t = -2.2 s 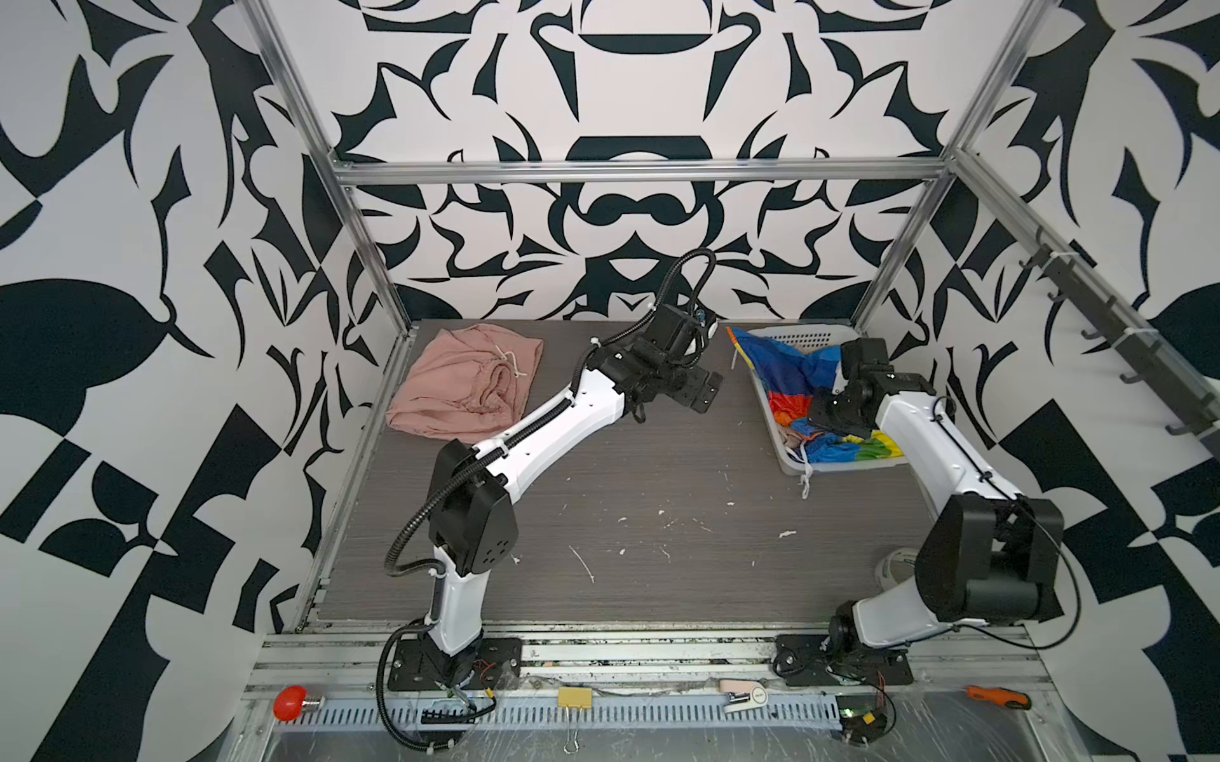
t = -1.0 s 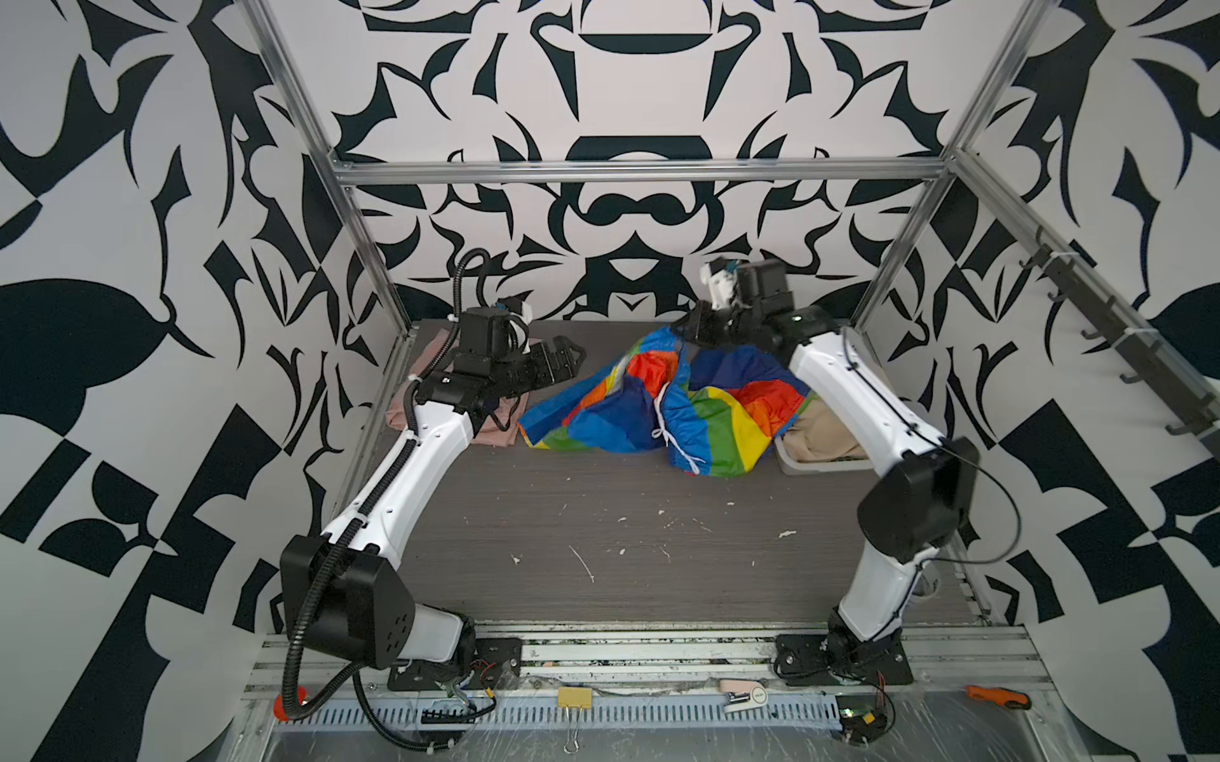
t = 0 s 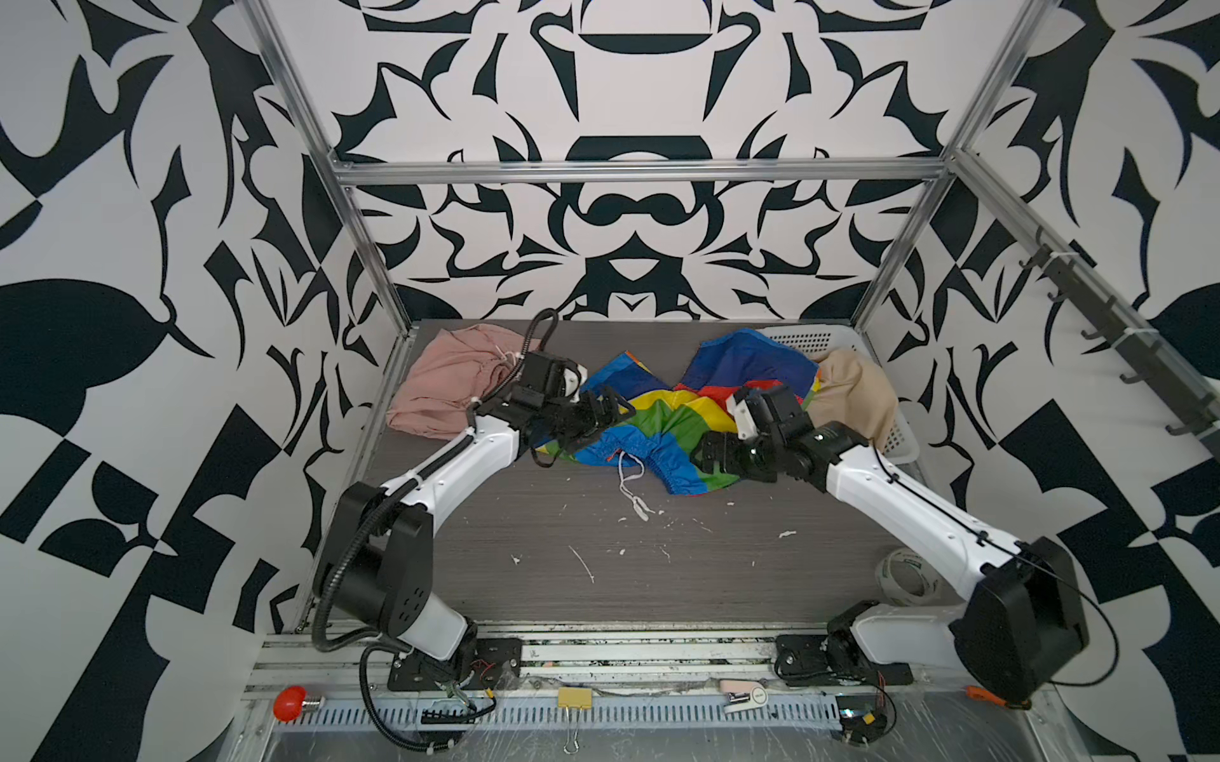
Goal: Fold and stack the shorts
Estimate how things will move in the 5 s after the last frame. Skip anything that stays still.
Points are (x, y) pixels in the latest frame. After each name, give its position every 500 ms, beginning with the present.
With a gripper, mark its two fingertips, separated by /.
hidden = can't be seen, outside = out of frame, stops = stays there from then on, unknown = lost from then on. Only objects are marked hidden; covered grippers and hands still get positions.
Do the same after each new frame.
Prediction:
rainbow striped shorts: (682, 410) (682, 403) (675, 394) (658, 391) (656, 396) (654, 404) (652, 405) (652, 403) (651, 402) (649, 406) (647, 416)
robot's left gripper: (602, 436)/(635, 413) (635, 468)/(666, 441) (617, 487)/(634, 447) (574, 482)/(575, 438) (590, 503)/(593, 457) (613, 485)/(612, 452) (616, 479)/(616, 467) (613, 465)/(614, 460) (598, 454)/(603, 445) (602, 464)/(604, 462) (562, 370)/(563, 369)
robot's right gripper: (690, 458)/(733, 464) (694, 491)/(734, 500) (655, 443)/(656, 443) (594, 443)/(595, 443) (613, 441)/(626, 446) (642, 449)/(658, 454) (666, 442)/(682, 448) (670, 449)/(686, 455) (685, 445)/(701, 451) (691, 454)/(707, 460) (727, 432)/(755, 449)

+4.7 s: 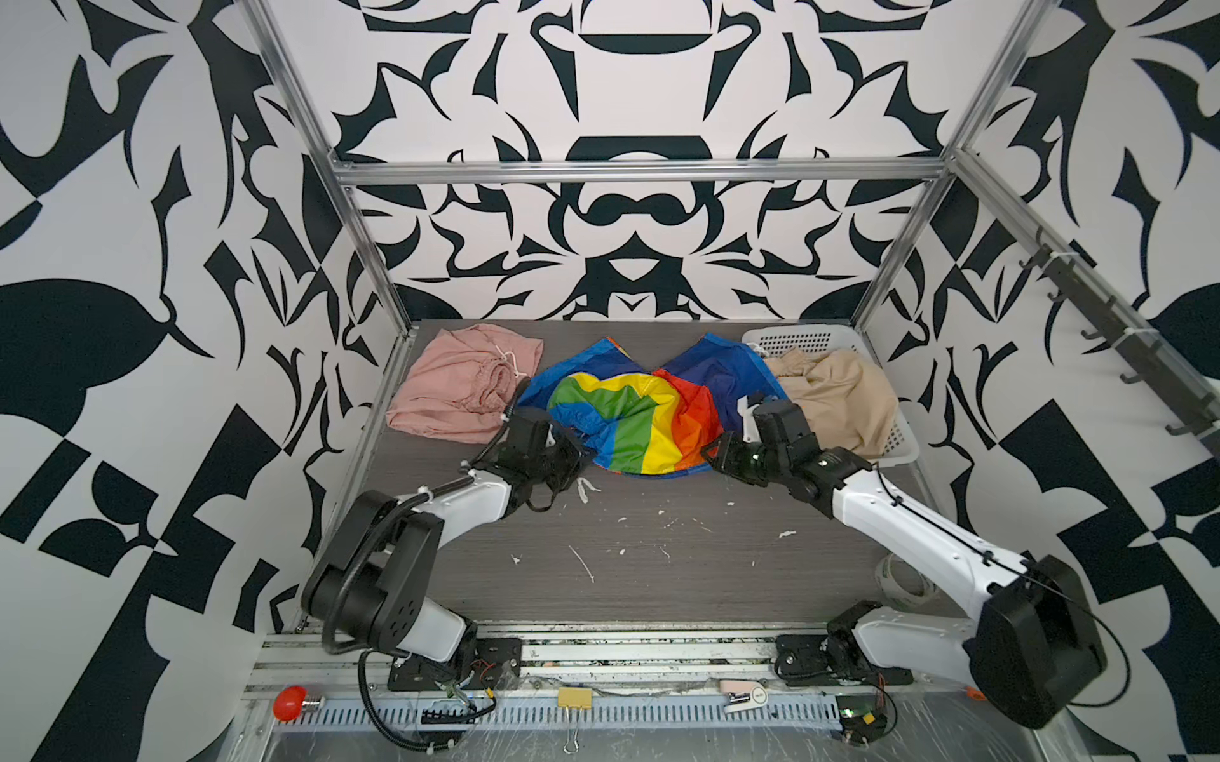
rainbow striped shorts: (650, 406) (644, 423) (642, 423) (639, 421) (621, 403) (653, 326) (701, 272) (670, 434) (660, 425) (641, 430) (637, 450)
robot's left gripper: (594, 453)/(595, 452) (564, 391)/(565, 390) (562, 411)/(563, 410) (559, 413)/(560, 412) (540, 379)/(541, 379) (523, 234)/(525, 233) (488, 189)/(490, 188) (547, 333)/(548, 332) (553, 347)/(554, 346) (516, 367)/(517, 366) (515, 461)/(516, 460)
robot's right gripper: (702, 450)/(718, 457) (715, 448)/(745, 468) (718, 491)/(746, 511) (724, 496)/(731, 500) (718, 406)/(719, 406) (795, 243)/(796, 243) (1011, 107)/(1012, 108) (770, 264)/(770, 264) (764, 259)/(765, 259) (742, 394)/(743, 395) (739, 513)/(740, 514)

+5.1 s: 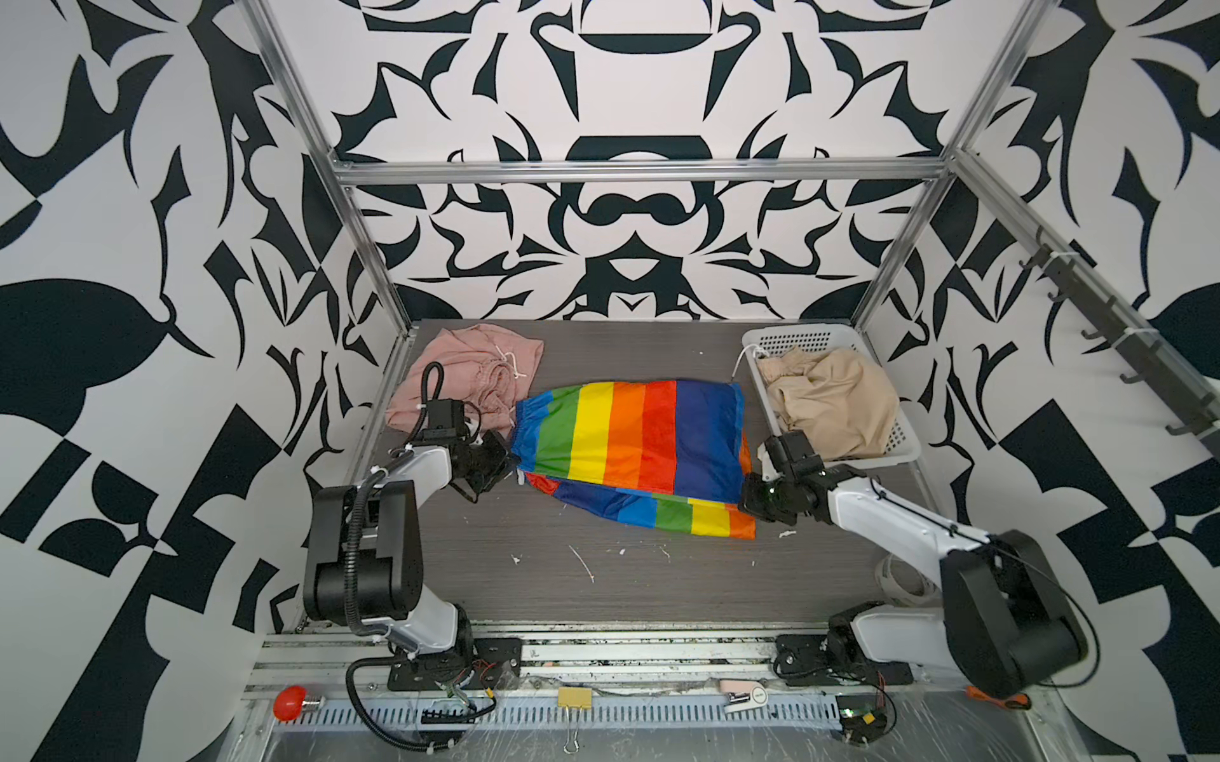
robot's left gripper: (517, 462)/(518, 461) (516, 429)/(517, 428) (520, 484)/(521, 483) (524, 440)/(525, 438) (519, 484)/(520, 483) (520, 486)/(521, 485) (509, 464)/(510, 463) (508, 495)/(515, 481) (490, 426)/(518, 394) (549, 461)/(578, 432) (524, 437)/(563, 416)
robot's right gripper: (742, 504)/(743, 504) (754, 450)/(755, 450) (747, 533)/(748, 534) (736, 419)/(737, 419) (751, 528)/(752, 529) (744, 523)/(745, 523) (750, 504)/(751, 504) (744, 538)/(749, 539) (712, 465)/(752, 472) (686, 490)/(726, 501) (705, 464)/(746, 472)

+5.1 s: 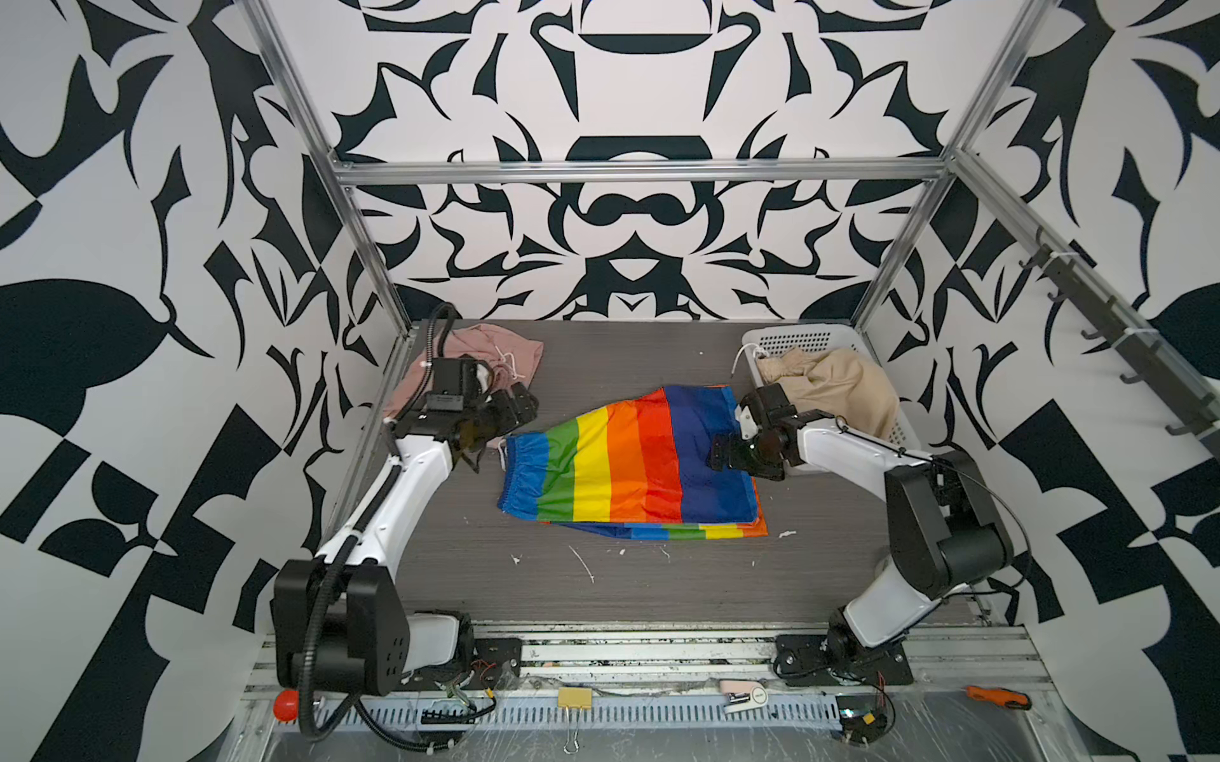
robot's left gripper: (498, 427)/(538, 405) (500, 494)/(532, 470) (540, 486)/(549, 481) (540, 461)/(542, 461) (528, 413)/(530, 413) (516, 466)/(532, 463) (500, 490)/(532, 469) (507, 497)/(534, 489) (521, 488)/(525, 489) (536, 440)/(539, 441) (533, 445)/(537, 446)
robot's right gripper: (708, 463)/(750, 470) (711, 471)/(754, 476) (710, 478)/(752, 483) (710, 479)/(752, 484) (665, 437)/(707, 439) (629, 447)/(671, 444) (649, 468)/(691, 464) (662, 468)/(703, 467) (664, 472)/(705, 472) (666, 459)/(706, 461) (602, 409)/(633, 423)

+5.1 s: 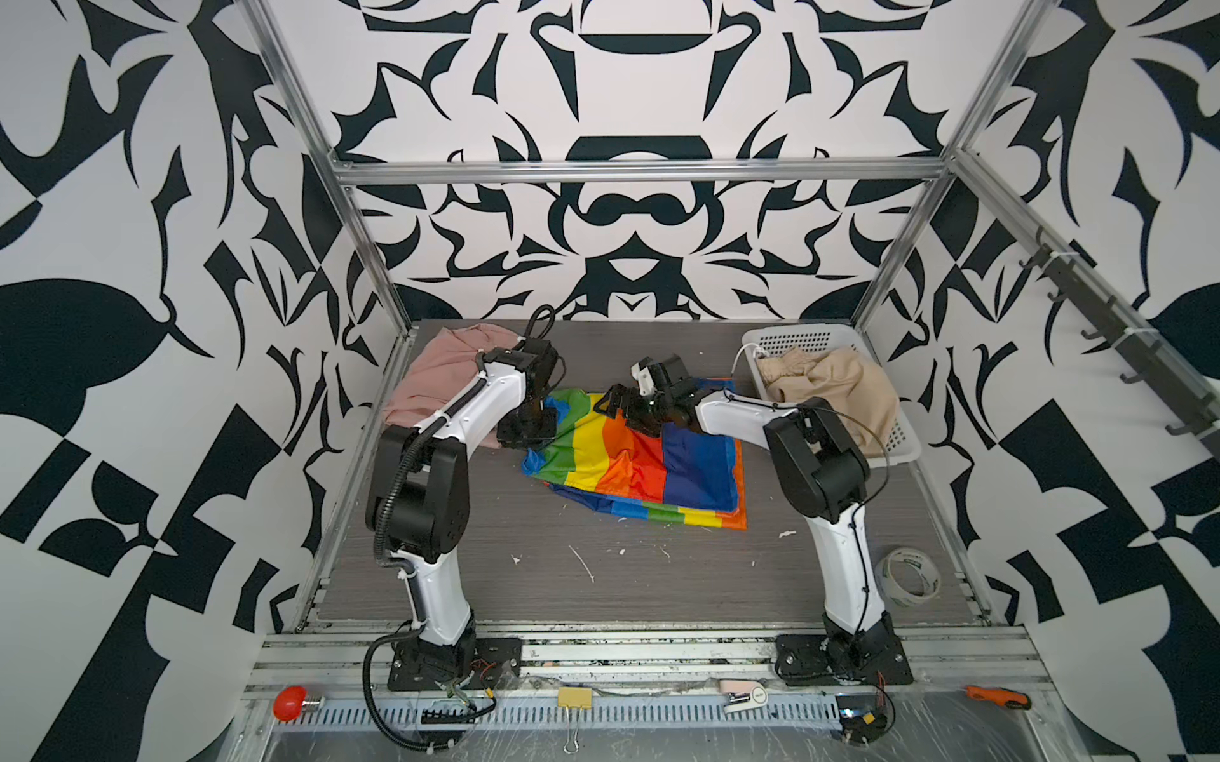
rainbow striped shorts: (640, 453) (635, 438) (638, 432) (635, 431) (631, 432) (629, 433) (622, 435) (605, 434) (603, 431) (620, 431) (627, 433)
robot's left gripper: (532, 449)/(536, 449) (533, 446)/(536, 446) (536, 445)/(540, 444) (528, 442)/(532, 441) (525, 440)/(529, 440) (524, 440)/(527, 439) (523, 441)/(527, 440) (494, 419)/(498, 419) (526, 401)/(530, 402) (580, 403)/(584, 403) (634, 420)/(651, 416)
robot's right gripper: (596, 407)/(626, 423) (597, 391)/(630, 404) (573, 450)/(605, 463) (583, 444)/(615, 456) (574, 467)/(608, 478) (587, 367)/(616, 386) (577, 387)/(605, 407) (618, 400)/(653, 412) (645, 462)/(686, 465) (630, 457)/(670, 458) (633, 469)/(671, 472)

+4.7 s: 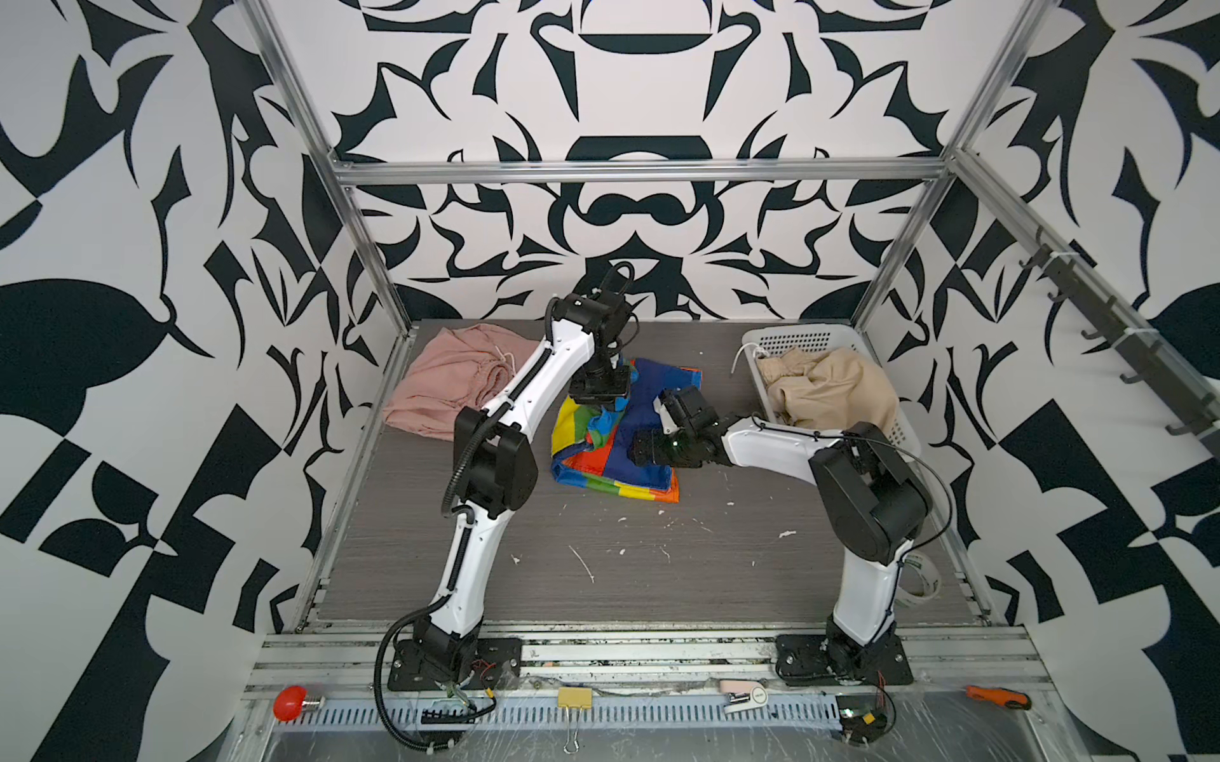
rainbow striped shorts: (623, 431) (629, 434) (631, 433) (634, 432) (636, 431) (637, 431) (639, 431) (599, 413) (538, 387) (516, 369) (494, 356)
robot's left gripper: (608, 412)/(611, 412) (637, 417)/(676, 404) (608, 431)/(636, 407) (599, 474)/(626, 450) (566, 396)/(606, 388) (576, 420)/(613, 413) (593, 425)/(608, 420) (579, 394)/(581, 394) (508, 356)/(510, 357) (489, 334)/(491, 334) (465, 330)/(467, 330)
robot's right gripper: (627, 457)/(667, 458) (650, 471)/(689, 477) (648, 402)/(683, 416) (621, 409)/(652, 426) (646, 404)/(678, 418) (683, 417)/(716, 432) (691, 419)/(724, 435) (693, 419)/(726, 434) (687, 416)/(718, 432) (676, 417)/(706, 433) (675, 414)/(703, 430)

